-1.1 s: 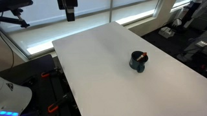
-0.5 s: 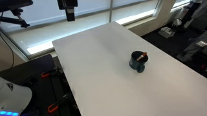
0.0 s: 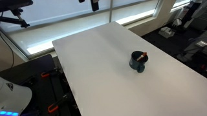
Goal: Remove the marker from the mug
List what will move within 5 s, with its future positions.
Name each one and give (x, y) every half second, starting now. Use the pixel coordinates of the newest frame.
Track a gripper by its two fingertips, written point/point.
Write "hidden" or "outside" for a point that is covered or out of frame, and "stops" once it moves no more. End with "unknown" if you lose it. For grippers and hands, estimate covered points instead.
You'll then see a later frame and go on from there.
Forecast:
gripper: (96, 9)/(83, 2) (125, 13)/(110, 6) (132, 4)/outside (137, 22)/(124, 16) (143, 32)/(131, 26) (146, 41)/(136, 33) (145, 45)/(134, 36) (143, 47)/(133, 39) (143, 51)/(135, 45) (146, 54)/(138, 47) (148, 57)/(142, 52)

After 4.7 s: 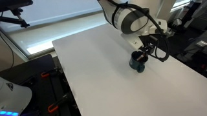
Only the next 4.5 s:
red and white marker: (140, 58) (140, 58) (141, 59) (143, 56) (143, 52) (136, 48) (124, 52) (116, 59) (115, 63) (115, 65)
gripper: (147, 55)/(139, 49) (149, 56)/(144, 52) (149, 55)/(147, 53) (149, 55)/(147, 53) (153, 47)/(151, 45) (146, 42)/(144, 40) (131, 48)/(128, 46) (122, 56)/(120, 55) (119, 59)/(117, 58) (121, 61)/(115, 58)

